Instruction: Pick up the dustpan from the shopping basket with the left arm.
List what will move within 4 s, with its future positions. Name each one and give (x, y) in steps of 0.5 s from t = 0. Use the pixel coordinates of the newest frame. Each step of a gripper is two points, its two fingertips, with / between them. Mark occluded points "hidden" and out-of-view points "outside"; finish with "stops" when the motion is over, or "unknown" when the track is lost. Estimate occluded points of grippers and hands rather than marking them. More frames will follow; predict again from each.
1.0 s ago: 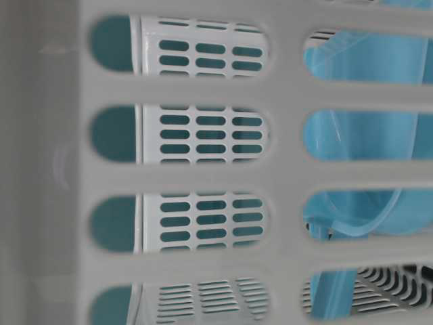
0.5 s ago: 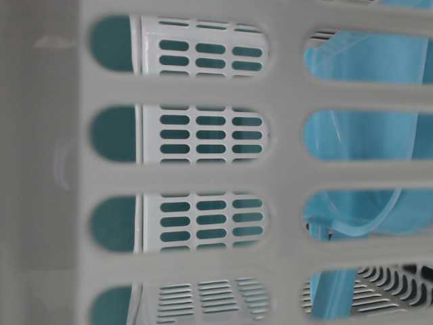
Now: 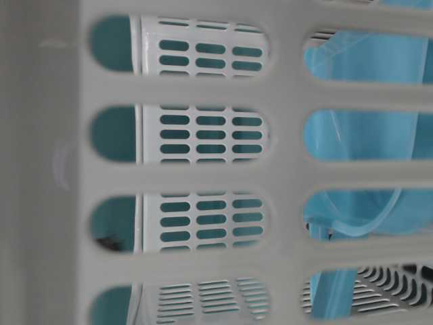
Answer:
blue plastic dustpan: (371, 132) (371, 132) (371, 132) (317, 114) hidden hidden hidden hidden hidden
black robot gripper: (120, 246)/(112, 274) (256, 232)/(258, 284) (388, 253)/(395, 282) (268, 232)/(268, 259) outside outside outside outside outside

